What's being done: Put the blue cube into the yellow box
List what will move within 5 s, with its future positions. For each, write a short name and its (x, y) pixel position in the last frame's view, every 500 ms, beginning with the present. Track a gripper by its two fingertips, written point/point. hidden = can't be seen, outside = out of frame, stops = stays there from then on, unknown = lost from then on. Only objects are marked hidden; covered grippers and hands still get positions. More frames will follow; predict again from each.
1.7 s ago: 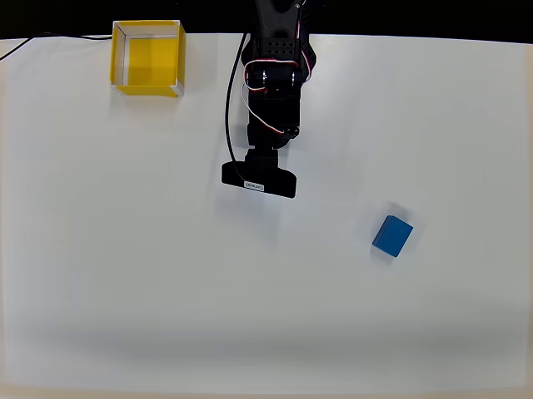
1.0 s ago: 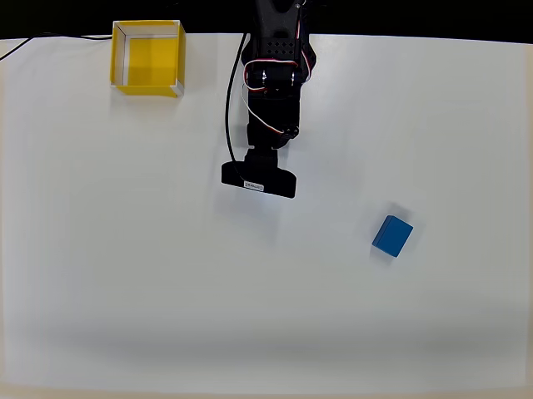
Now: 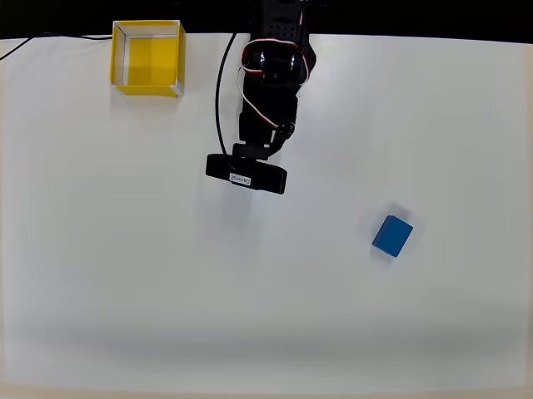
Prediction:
blue cube: (392, 236) (392, 236) (392, 236) (392, 236) (392, 236) (392, 236) (393, 237) (395, 237) (385, 241) (336, 257) (258, 248)
gripper: (261, 155)/(262, 155) (260, 177)/(274, 181) (255, 215)/(288, 232) (280, 256)/(312, 282) (351, 254)/(387, 277) (375, 240)/(416, 263) (379, 236)/(416, 256) (388, 231)/(411, 240) (379, 233)/(399, 239) (330, 257)/(352, 263) (256, 243)/(277, 252)

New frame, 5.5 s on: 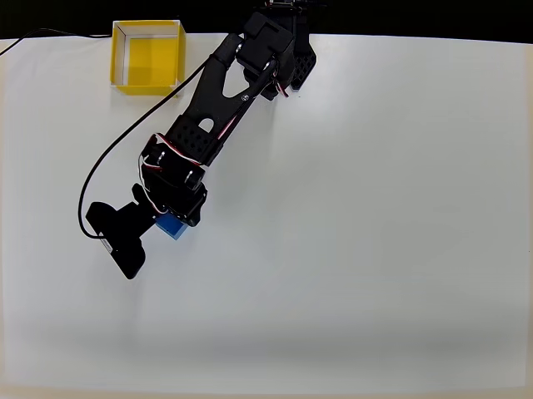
blue cube: (176, 219) (130, 156) (112, 83) (132, 61) (148, 63) (155, 67) stops
gripper: (170, 207)/(188, 222) (119, 147)/(132, 167) (114, 72)/(120, 95) (136, 50)/(138, 72) (150, 54)/(151, 75) (161, 52)/(161, 79) (165, 45)/(164, 81) (148, 33)/(153, 78) (174, 126)/(200, 153) (256, 159)/(263, 161) (266, 149)/(266, 149)

